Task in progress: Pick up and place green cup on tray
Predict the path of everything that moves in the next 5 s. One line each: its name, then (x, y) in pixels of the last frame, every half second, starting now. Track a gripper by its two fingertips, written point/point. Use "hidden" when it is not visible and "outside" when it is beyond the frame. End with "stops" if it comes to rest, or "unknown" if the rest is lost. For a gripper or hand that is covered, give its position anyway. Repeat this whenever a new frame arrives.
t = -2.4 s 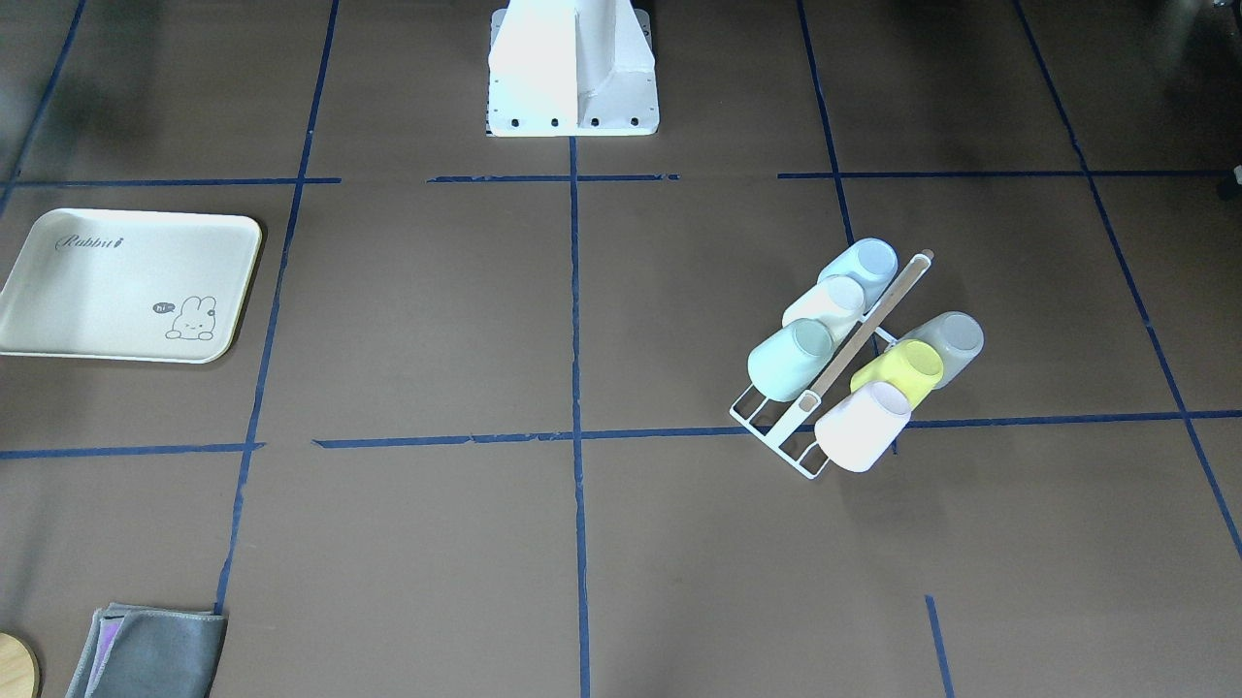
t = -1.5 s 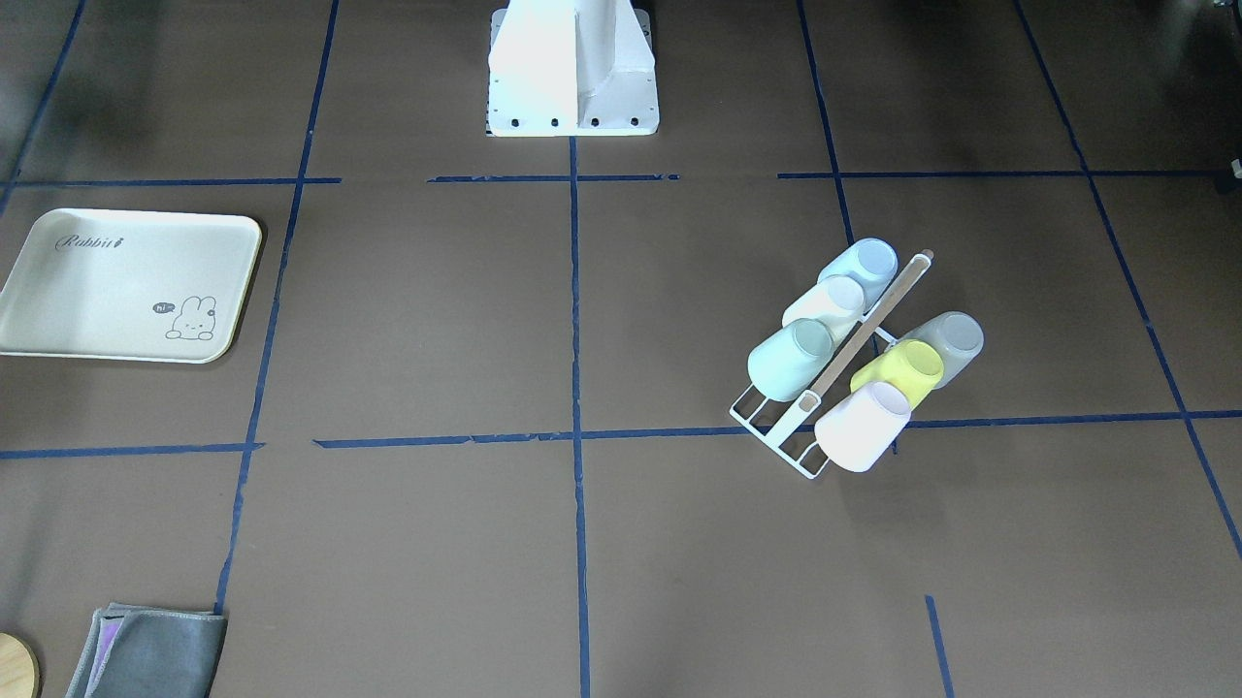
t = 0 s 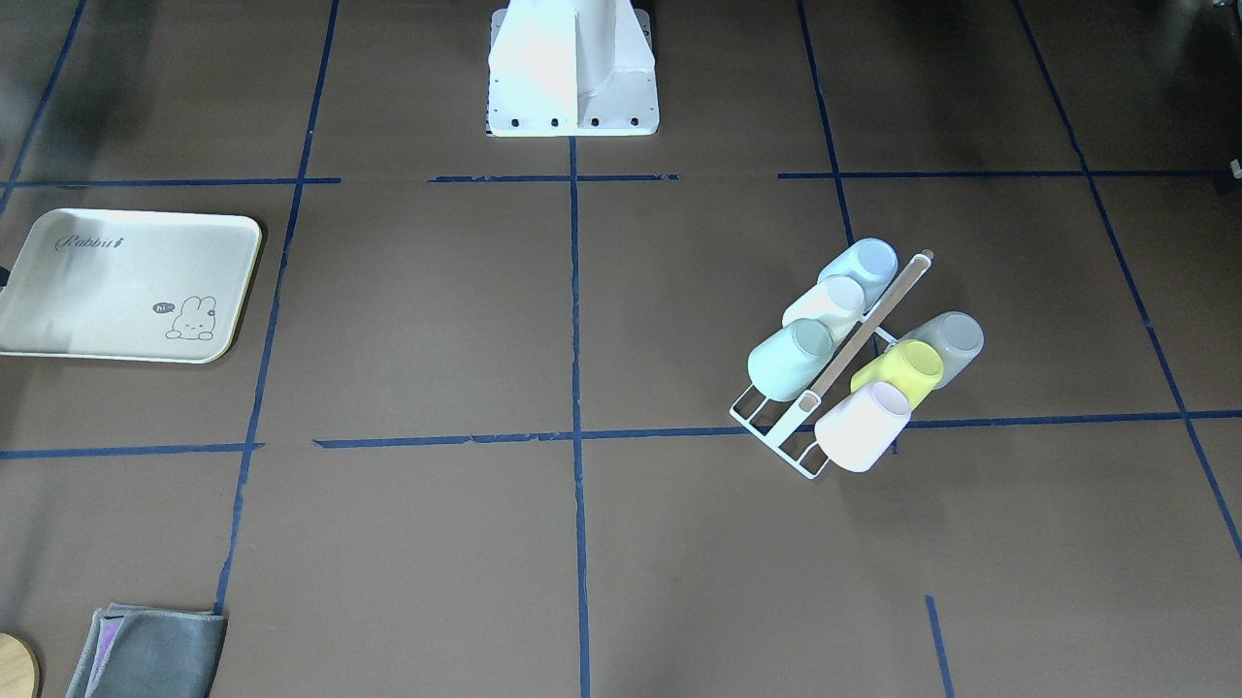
white rabbit tray: (128, 285) (128, 285) (128, 285) (128, 285) (161, 285) (248, 286) (335, 287) (419, 287) (495, 288) (565, 289) (564, 293)
robot's right gripper: (5, 279)/outside (37, 284)/outside (39, 285)/outside (32, 286)/outside (20, 288)/(16, 288) (72, 291)/(70, 292) (222, 303)/(219, 304) (365, 287)/(362, 288) (431, 294)/(429, 294) (450, 294)/(448, 295) (444, 301)/(436, 302)

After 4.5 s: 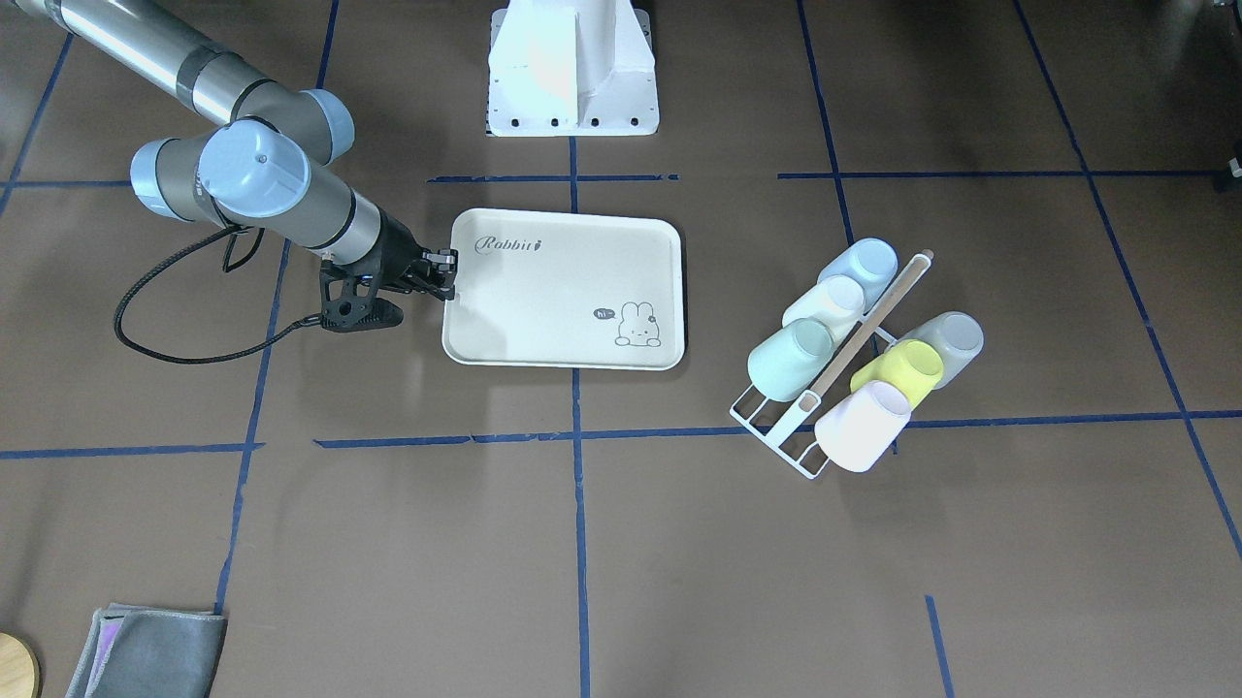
robot's left gripper: outside/(1217, 190) outside/(1216, 191) outside/(1217, 195) (1164, 246)/(1091, 201) (1041, 293)/(963, 238) (948, 314)/(875, 264) (835, 304)/(793, 263) (745, 310)/(753, 274) (705, 352)/(734, 314) (725, 360)/(759, 315) (736, 365)/(771, 319)
robot's right gripper: (450, 294)/(447, 294) (445, 300)/(438, 301) (421, 306)/(375, 309) (348, 317)/(289, 317) (322, 319)/(263, 316) (256, 332)/(198, 328) (214, 336)/(155, 331) (197, 335)/(139, 327) (179, 337)/(122, 327) stops

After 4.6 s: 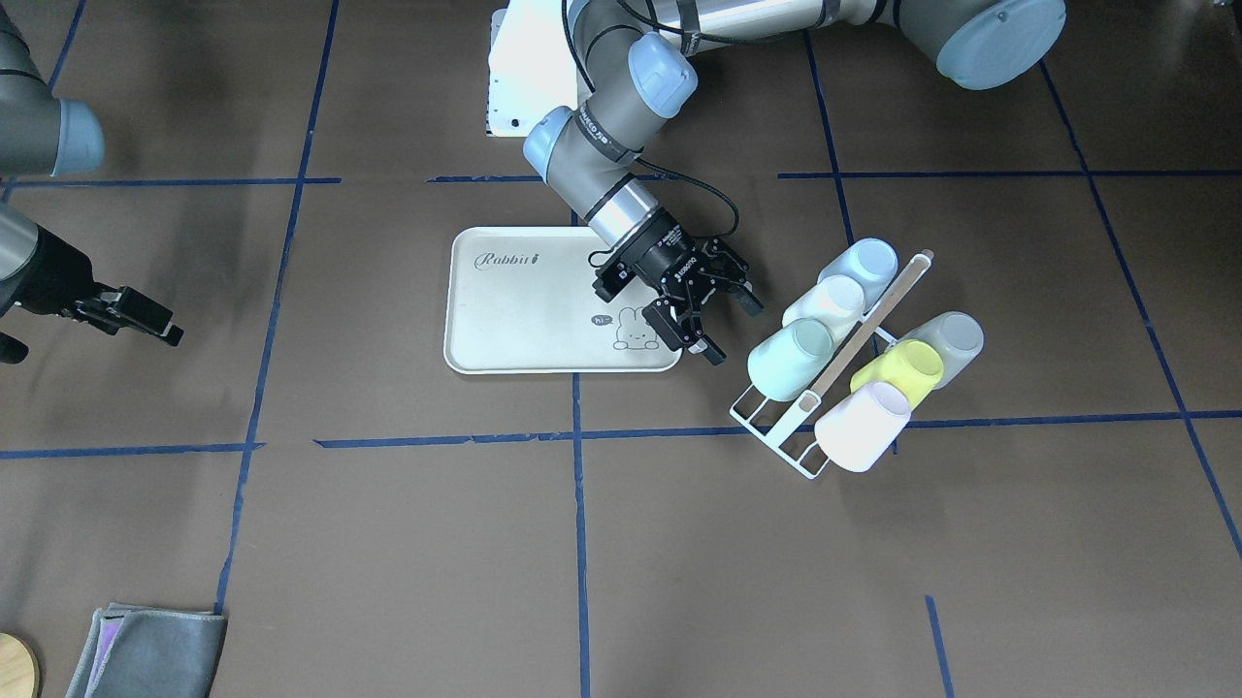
mint green cup: (790, 361) (790, 361) (790, 361) (790, 362) (790, 364) (786, 363) (790, 357) (798, 348) (817, 317) (795, 287) (769, 256)
robot's left gripper: (728, 359)/(763, 313) (737, 367)/(772, 322) (738, 375)/(775, 332) (747, 381)/(783, 338) (759, 390)/(794, 347) (772, 396)/(805, 354) (778, 397)/(807, 358) (792, 387)/(815, 358) (815, 350)/(834, 326) (805, 299)/(817, 282) (764, 263)/(748, 256)

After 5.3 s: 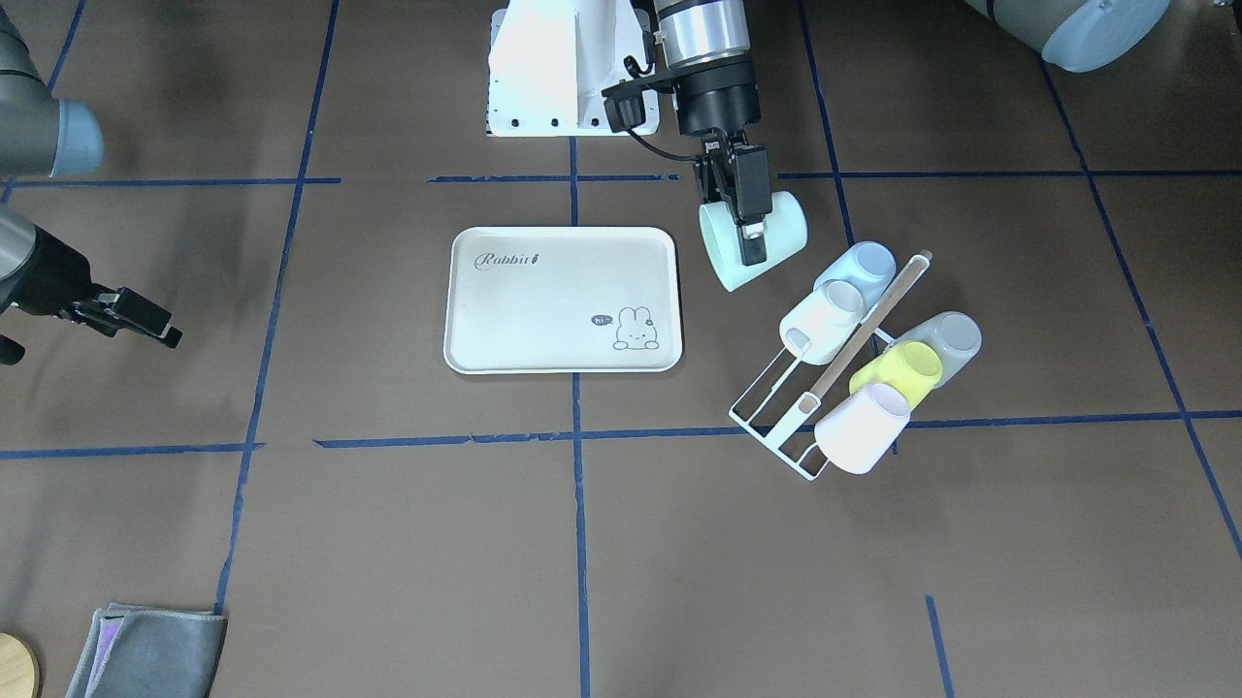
mint green cup: (753, 239) (693, 250) (634, 262) (594, 269) (576, 271) (564, 274) (554, 276) (549, 281) (548, 287) stops
robot's left gripper: (732, 261)/(693, 257) (666, 301)/(611, 288) (627, 307)/(577, 288) (616, 288)/(568, 273) (597, 296)/(551, 280) (579, 304)/(533, 287) (569, 303)/(522, 283) (562, 304)/(513, 282) (565, 307)/(513, 284) stops
robot's right gripper: (170, 342)/(113, 332) (141, 349)/(84, 338) (134, 348)/(77, 338) (133, 347)/(76, 337) (131, 348)/(75, 337) (107, 350)/(49, 341) (76, 351)/(16, 343) (57, 352)/outside stops

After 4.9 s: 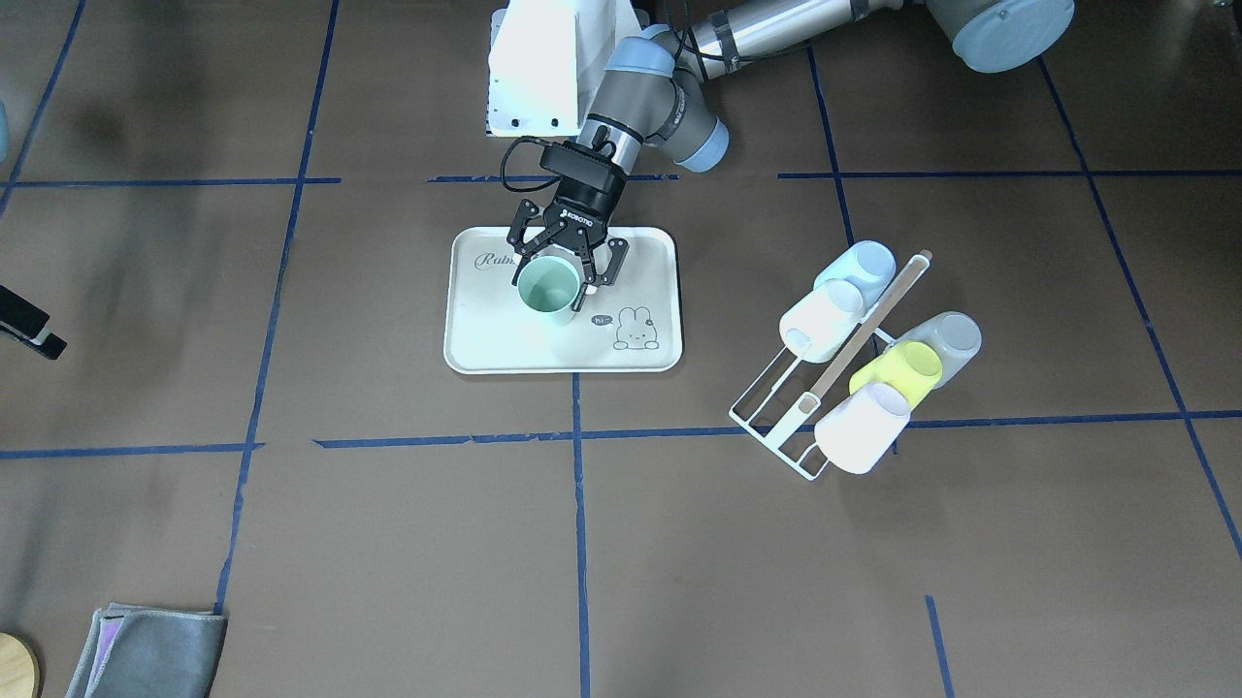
robot's left gripper: (570, 310)/(515, 286) (574, 310)/(513, 283) (563, 292)/(501, 261) (557, 278)/(491, 243) (618, 299)/(542, 265) (772, 342)/(687, 314) (1007, 391)/(910, 358) (1225, 341)/(1138, 316) outside outside outside
robot's right gripper: (58, 351)/outside (58, 352)/outside (58, 352)/outside (57, 352)/outside (34, 352)/outside outside outside outside outside outside outside

